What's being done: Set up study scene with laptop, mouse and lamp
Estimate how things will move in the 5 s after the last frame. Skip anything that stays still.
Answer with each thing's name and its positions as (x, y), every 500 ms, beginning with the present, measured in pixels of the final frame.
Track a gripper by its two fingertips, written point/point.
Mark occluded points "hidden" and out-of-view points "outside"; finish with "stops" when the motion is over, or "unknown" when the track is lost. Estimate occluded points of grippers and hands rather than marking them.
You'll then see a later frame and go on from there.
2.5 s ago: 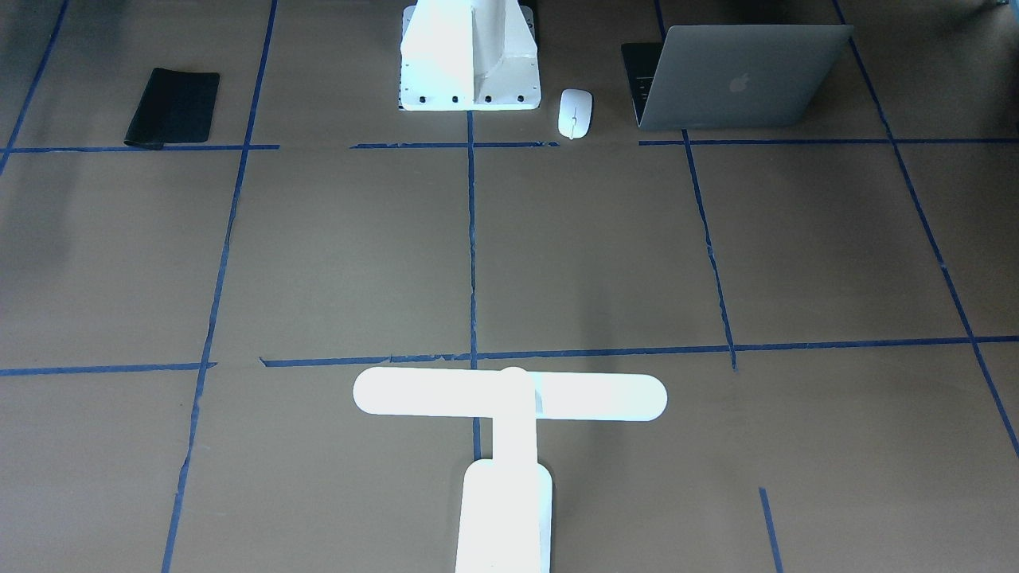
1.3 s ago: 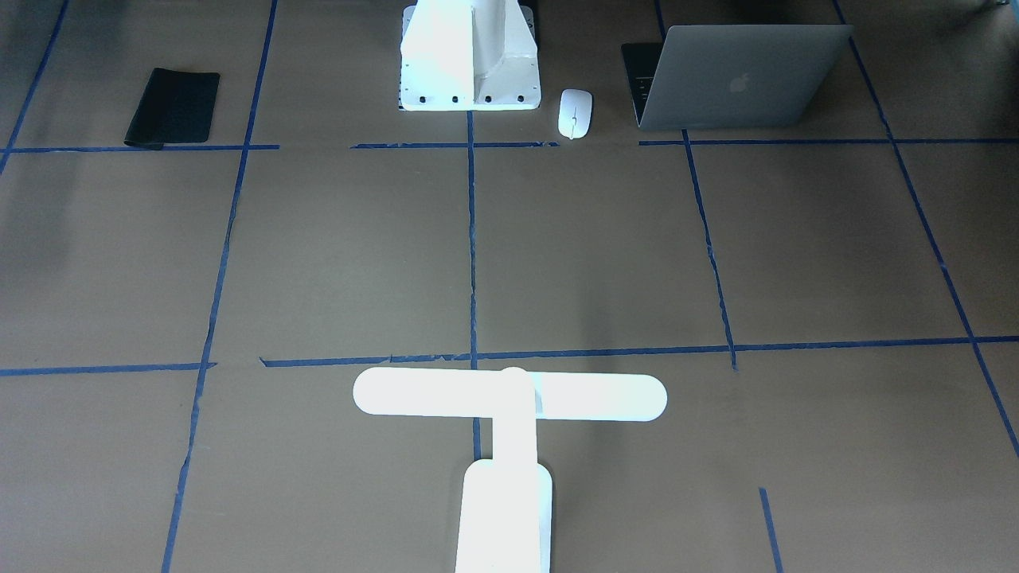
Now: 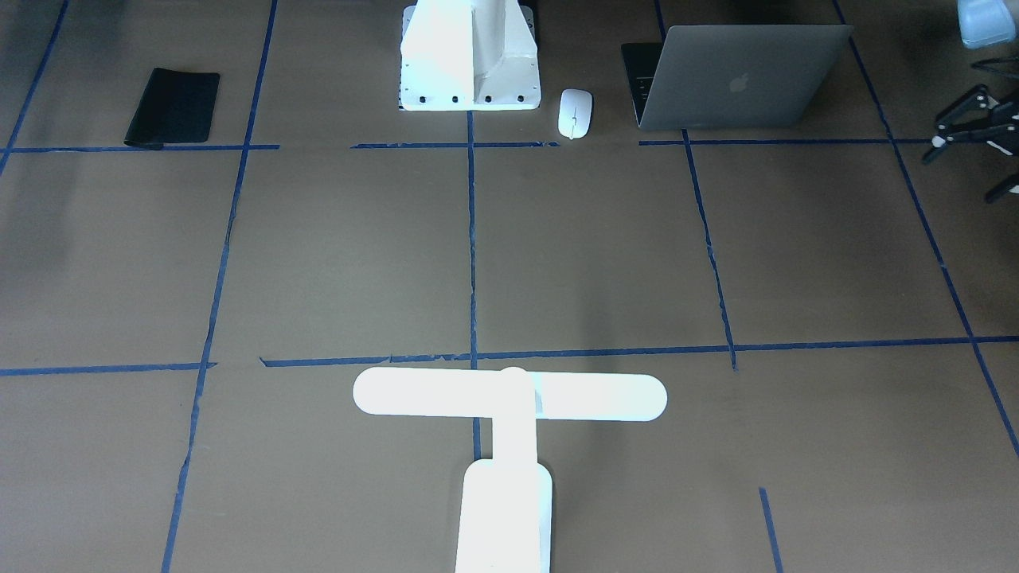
robot's left gripper: (990, 201)/(931, 166) (886, 160)/(846, 112) (793, 93)/(770, 39) (740, 81)/(728, 28) (730, 60)/(721, 7) (731, 48)/outside (739, 60)/(731, 6) (741, 66)/(733, 12) (739, 66)/(732, 21) (737, 54)/(734, 42) (750, 48)/(749, 43)

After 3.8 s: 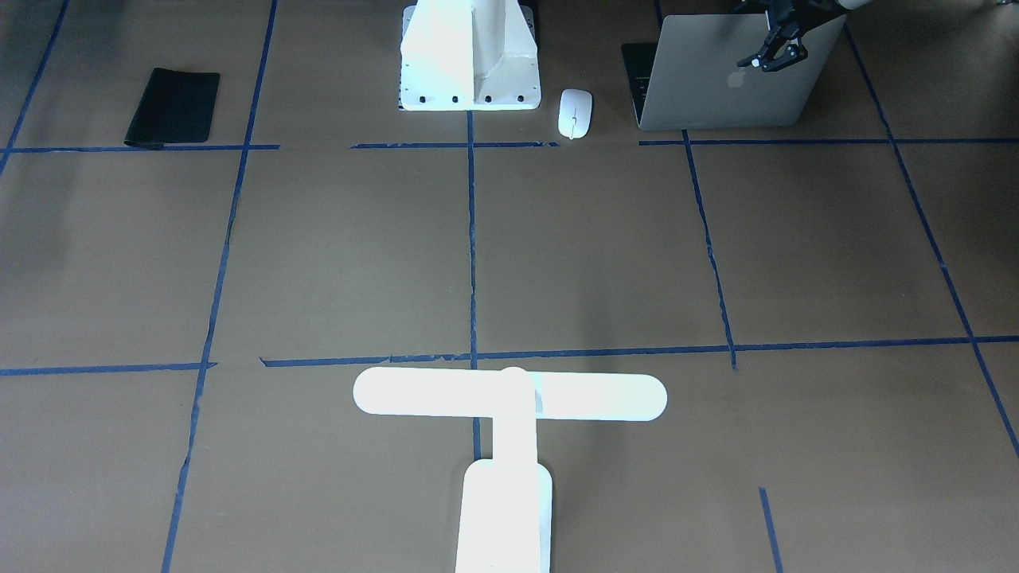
grey laptop: (731, 72) (733, 71) (736, 71) (739, 70) (744, 105) (748, 139) (736, 179) (691, 228) (640, 273) (591, 301) (578, 312)
robot's left gripper: (740, 67)/(732, 16) (734, 54)/(732, 41) (746, 49)/(744, 41) (756, 55)/(755, 50) (755, 76)/(754, 73) (759, 125)/(758, 122) (756, 154)/(755, 152) (704, 198)/(704, 195) (613, 274)/(613, 271) (555, 314)/(555, 311) (548, 330)/(547, 324)

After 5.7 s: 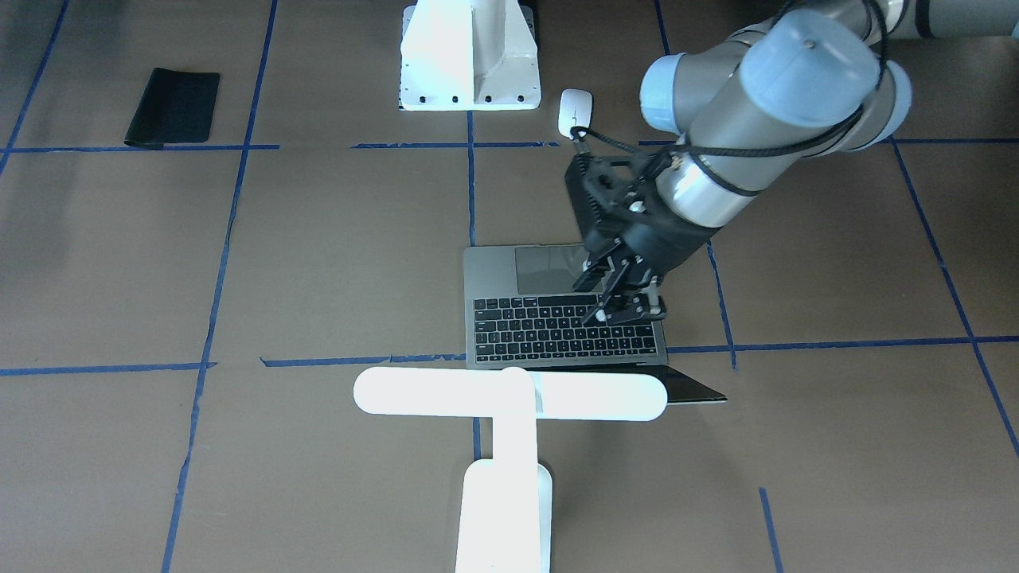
robot's left gripper: (587, 325)/(579, 296) (705, 286)/(682, 240) (832, 286)/(789, 234) outside/(956, 212) outside outside stops
robot's right gripper: outside outside outside outside (10, 158)/outside (101, 151)/(47, 152) (155, 141)/(106, 141) (161, 133)/(114, 132) (154, 130)/(119, 129) (135, 128)/(129, 128) (141, 130)/(124, 130)

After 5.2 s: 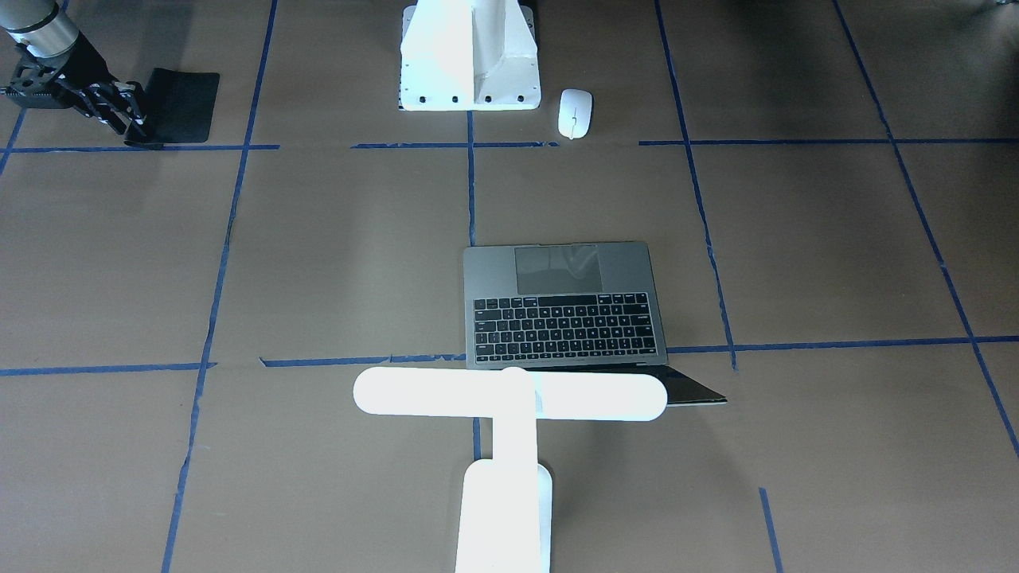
black mouse pad: (174, 107) (176, 106) (178, 105) (203, 131) (239, 169) (323, 223) (369, 265) (384, 297) (395, 318) stops
robot's left gripper: outside outside outside outside outside outside outside outside outside/(1003, 140) (940, 149)/(878, 123) (831, 128)/(771, 104)
robot's right gripper: (145, 132)/(122, 131) (145, 137)/(126, 137) (141, 135)/(141, 135) (155, 142)/(155, 142) (196, 187)/(195, 187) (289, 250)/(289, 250) (363, 306)/(362, 306) (368, 339)/(365, 338) (360, 349)/(316, 343) (245, 320)/(178, 324) (49, 259)/outside

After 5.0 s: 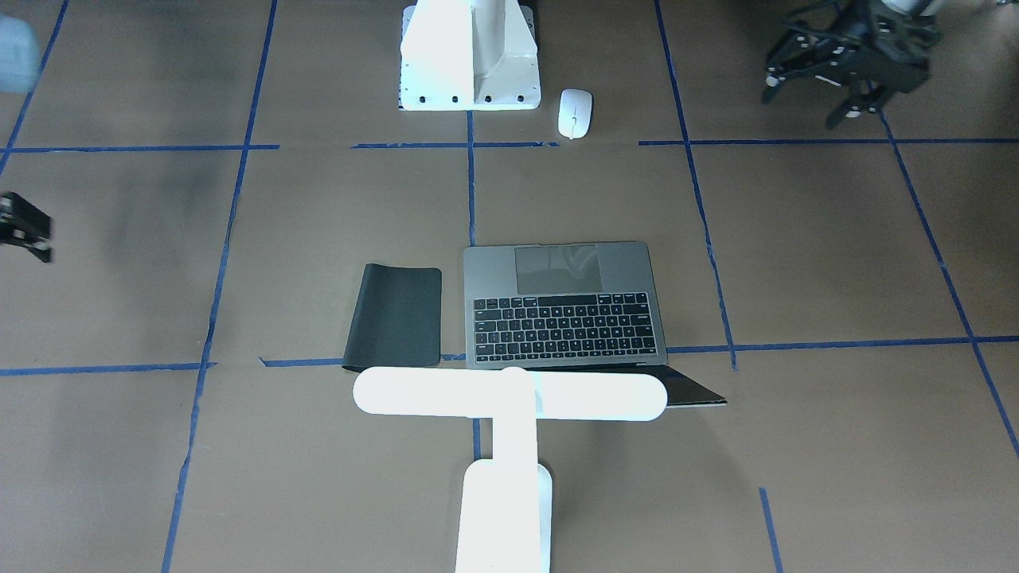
white computer mouse: (575, 113) (575, 113) (575, 113) (576, 113) (577, 113) (573, 116) (557, 123) (541, 131) (481, 187) (420, 244) (394, 282)
robot's left gripper: (831, 128)/(771, 104) (708, 116)/(654, 100) (632, 100)/(583, 85) (599, 112)/(554, 101) (600, 115)/(555, 106) (592, 118)/(562, 112) (589, 116)/(558, 109) (557, 135)/(525, 126) (502, 188)/(467, 179) (441, 245)/(404, 239) (391, 307)/(353, 303)
robot's right gripper: (49, 259)/outside outside outside outside outside outside outside outside stops

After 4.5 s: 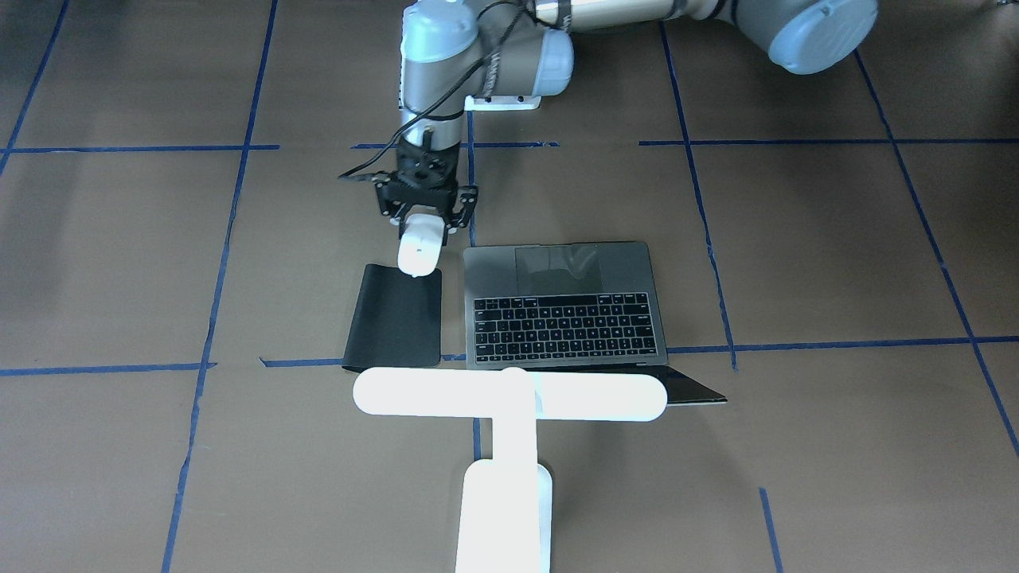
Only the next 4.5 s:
white computer mouse: (420, 244) (394, 282) (368, 320) stops
robot's left gripper: (441, 245)/(404, 239) (391, 307)/(353, 303) (391, 323)/(336, 317) (425, 321)/(364, 311) (551, 245)/(493, 227) (734, 214)/(677, 190) (965, 197)/(900, 174) outside outside outside

